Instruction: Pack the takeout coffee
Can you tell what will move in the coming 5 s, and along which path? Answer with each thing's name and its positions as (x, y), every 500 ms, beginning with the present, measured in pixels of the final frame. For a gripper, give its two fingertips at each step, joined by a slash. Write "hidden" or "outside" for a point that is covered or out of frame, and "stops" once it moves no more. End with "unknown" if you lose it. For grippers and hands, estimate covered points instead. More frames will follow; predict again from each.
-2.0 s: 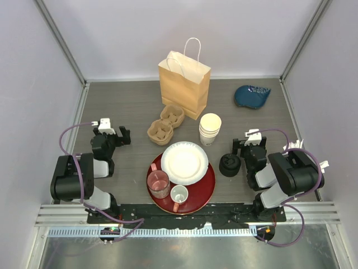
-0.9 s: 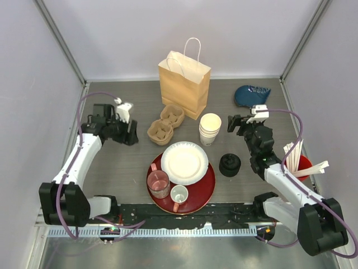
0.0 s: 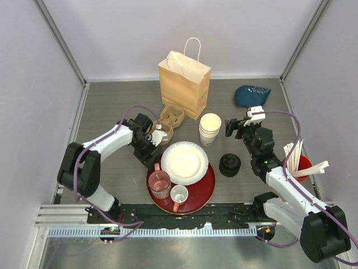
round red tray: (181, 182) (181, 182) (177, 186) (158, 182) (149, 177) (140, 175) (130, 174) (115, 171) (108, 157) (107, 140) (107, 132)
white paper plate: (185, 163) (185, 163) (182, 170) (163, 168) (154, 162) (147, 162) (138, 161) (125, 160) (116, 145) (114, 128) (114, 120)
large pink mug: (159, 183) (159, 183) (152, 186) (132, 182) (123, 179) (114, 173) (105, 171) (91, 168) (84, 153) (83, 136) (84, 129)
small pink mug with white interior: (179, 196) (179, 196) (169, 203) (144, 200) (136, 195) (123, 191) (112, 189) (97, 186) (91, 170) (92, 153) (94, 145)
robot's left gripper: (146, 163)/(152, 169) (150, 165)/(154, 169) (149, 168)/(149, 169) (130, 166)/(130, 166) (122, 160)/(122, 160) (119, 154)/(120, 154) (107, 155)/(108, 155) (94, 154)/(95, 154) (87, 142)/(88, 143) (87, 124)/(87, 124) (89, 119)/(89, 119)

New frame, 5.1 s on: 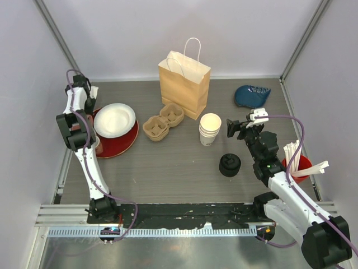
white paper cup: (210, 126) (210, 126) (210, 126) (210, 126) (210, 126) (211, 127) (209, 126) (208, 112) (191, 123) (168, 154) (167, 155)
robot's left gripper: (89, 119)/(89, 119) (90, 118)/(94, 118) (80, 102)/(90, 102) (90, 101)/(106, 103) (123, 115)/(136, 121) (124, 115)/(138, 122) (126, 116)/(139, 124) (131, 117)/(143, 125) (129, 116)/(142, 124) (122, 114)/(136, 121) (122, 115)/(137, 123)
robot's right gripper: (228, 120)/(246, 116) (227, 120)/(245, 116) (228, 116)/(246, 113) (222, 106)/(235, 105) (218, 121)/(226, 119) (221, 121)/(221, 121) (219, 119)/(219, 119) (218, 108)/(218, 108) (190, 110)/(190, 110) (173, 143)/(173, 143) (171, 140)/(180, 131)

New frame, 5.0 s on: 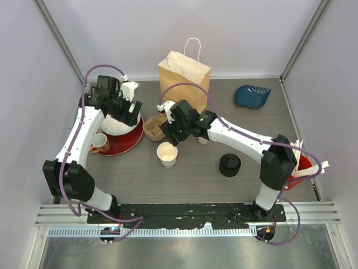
white paper cup: hidden (206, 128) (206, 128) (206, 129) (205, 125) (204, 131) (203, 132) (205, 132) (205, 126) (211, 111) (203, 147)
robot's left gripper: (122, 115)/(137, 123) (124, 117)/(138, 125) (124, 118)/(138, 126) (124, 118)/(138, 126) (124, 118)/(138, 126) (158, 124)/(168, 128) (183, 130)/(191, 129) (191, 133)/(197, 132) (191, 131)/(198, 130) (189, 122)/(196, 122) (148, 96)/(159, 100)
robot's right gripper: (170, 141)/(179, 132) (197, 124)/(205, 120) (197, 128)/(201, 126) (199, 127)/(200, 127) (200, 123)/(200, 123) (199, 131)/(199, 131) (198, 133)/(198, 132) (199, 133)/(199, 133) (201, 125)/(201, 124) (211, 110)/(211, 110) (201, 155)/(201, 154)

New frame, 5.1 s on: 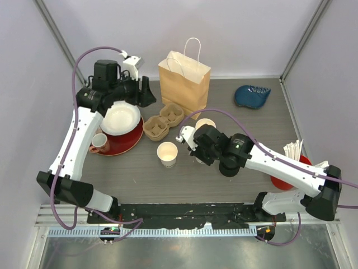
white paper cup: (202, 151) (197, 155) hidden (197, 156) stops
robot's left gripper: (146, 96)/(157, 100) (137, 104)/(149, 108) (137, 104)/(149, 109) (137, 111)/(149, 115) (138, 111)/(149, 116) (140, 111)/(151, 116) stops
robot's right gripper: (200, 156)/(200, 155) (193, 161)/(193, 161) (189, 161)/(196, 150) (221, 150)/(228, 146) (219, 158)/(225, 155) (222, 161)/(229, 159) (221, 160)/(226, 159) (222, 162)/(226, 161) (223, 162)/(224, 161) (225, 158)/(225, 158) (225, 156)/(226, 156)

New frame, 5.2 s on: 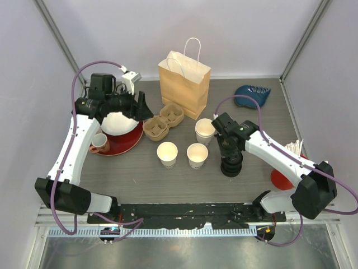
black cup lid: (232, 157) (235, 154) (239, 148) (224, 127) (189, 118) (179, 117) (178, 119) (180, 119) (182, 120) (191, 122) (199, 148)
black cup lid: (232, 160) (235, 156) (239, 150) (222, 128) (188, 119) (177, 117) (176, 119) (175, 127) (171, 149) stops
robot's left gripper: (143, 110)/(153, 115) (185, 131)/(191, 136) (200, 140)/(208, 150) (180, 124)/(188, 130) (166, 122)/(170, 127) (168, 124)/(171, 127) (170, 122)/(170, 123) (170, 123)/(170, 123) (168, 125)/(168, 125) (158, 123)/(161, 125) (144, 121)/(155, 126)
robot's right gripper: (225, 156)/(226, 156) (230, 152)/(231, 152) (234, 146)/(234, 146) (223, 124)/(224, 124) (187, 119)/(188, 119) (180, 122)/(180, 122) (179, 124)/(179, 123) (180, 124)/(180, 124) (181, 125)/(182, 124) (190, 124)/(190, 124) (193, 149)/(194, 149)

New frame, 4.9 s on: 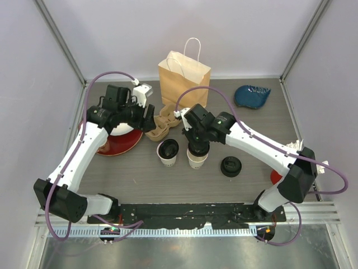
black cup lid: (168, 149) (168, 149) (168, 149) (168, 149) (168, 149) (168, 149) (168, 149) (168, 149) (168, 144) (169, 140) (172, 140)
robot's left gripper: (145, 121)/(155, 126) (143, 121)/(154, 127) (142, 121)/(154, 127) (142, 121)/(153, 127) (142, 121)/(154, 127) (142, 122)/(153, 129) (142, 123)/(153, 129) (142, 122)/(153, 129) (142, 123)/(154, 131) (152, 117)/(162, 126) (157, 123)/(164, 131)
robot's right gripper: (193, 148)/(194, 148) (193, 153)/(194, 152) (191, 155)/(191, 154) (189, 156)/(192, 153) (181, 152)/(191, 143) (172, 141)/(183, 137) (173, 145)/(179, 143) (176, 145)/(177, 145) (176, 142)/(177, 141) (176, 133)/(177, 132) (176, 133)/(177, 131)

